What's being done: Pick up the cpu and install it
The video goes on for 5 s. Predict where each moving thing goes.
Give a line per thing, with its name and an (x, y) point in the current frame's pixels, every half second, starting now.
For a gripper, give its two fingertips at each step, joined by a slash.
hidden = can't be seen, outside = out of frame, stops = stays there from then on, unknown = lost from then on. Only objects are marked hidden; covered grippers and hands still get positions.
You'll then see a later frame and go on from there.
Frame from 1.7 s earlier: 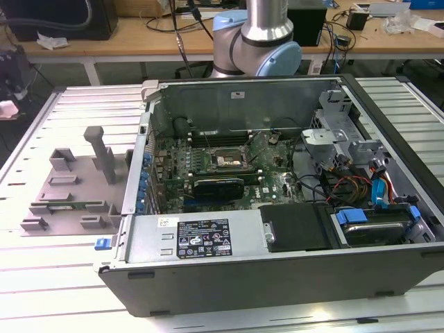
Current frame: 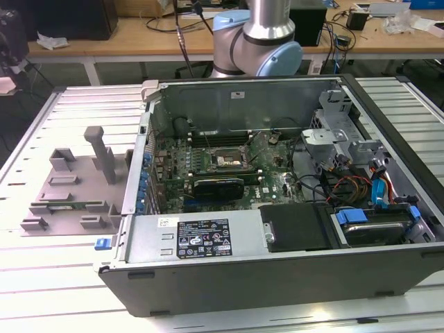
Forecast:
silver square CPU: (3, 86) (16, 86) (26, 86) (34, 85) (43, 85) (52, 85) (61, 85) (70, 84) (79, 84) (90, 83) (106, 83)
gripper: (21, 84)/outside (33, 84)/(2, 85) (47, 84)/(16, 85) (54, 84)/(23, 85) (59, 83)/(29, 84) (67, 83)/(37, 84) (79, 83)/(49, 84) (89, 83)/(59, 84) (98, 83)/(68, 84) (110, 83)/(80, 84) (125, 83)/(96, 84)

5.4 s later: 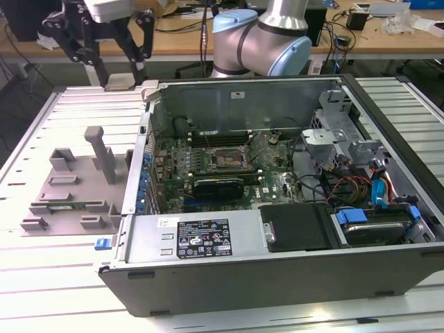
silver square CPU: (120, 82) (133, 82) (146, 81) (159, 80) (168, 82) (177, 86) (186, 91) (197, 96) (209, 101) (221, 105) (229, 108)
gripper: (135, 83)/(105, 83) (154, 82)/(124, 83) (163, 82)/(134, 83) (177, 82)/(147, 83) (185, 82)/(156, 83) (192, 88)/(164, 89) (201, 93)/(173, 94) (215, 100)/(187, 101) (227, 105)/(200, 106) (235, 108)/(209, 109) (243, 111)/(217, 112)

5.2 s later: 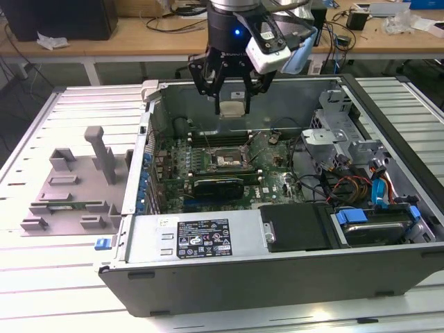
silver square CPU: (232, 109) (233, 113) (234, 117) (234, 119) (233, 122) (232, 126) (230, 131) (229, 136) stops
gripper: (245, 112)/(220, 112) (248, 115)/(223, 116) (247, 120)/(223, 120) (246, 122)/(223, 123) (245, 125)/(222, 126) (244, 129)/(221, 129) (242, 133)/(220, 134) (240, 138)/(218, 139) stops

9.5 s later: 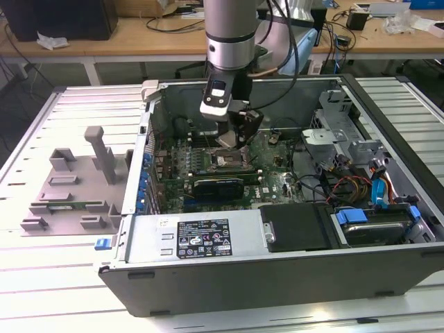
silver square CPU: (229, 139) (229, 140) (229, 140) (230, 141) (230, 142) (230, 143) (230, 145) (230, 148) (230, 150) (230, 153) (230, 154)
gripper: (239, 147)/(225, 136) (239, 148)/(226, 136) (238, 149)/(227, 137) (236, 150)/(229, 137) (234, 152)/(230, 138) (234, 153)/(231, 139) (233, 155)/(231, 141) (233, 158)/(230, 143) (233, 160)/(230, 146) (233, 163)/(230, 149) (232, 165)/(230, 151)

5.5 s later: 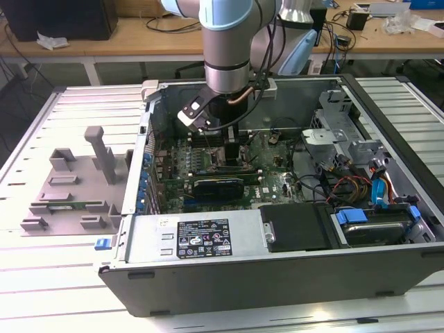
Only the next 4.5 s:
gripper: (231, 164)/(229, 150) (230, 165)/(229, 151) (229, 166)/(229, 152) (230, 166)/(228, 152) (230, 166)/(228, 153) (229, 167)/(228, 153) (229, 167)/(228, 153) (230, 168)/(228, 152) (230, 166)/(228, 150) (229, 155)/(229, 152)

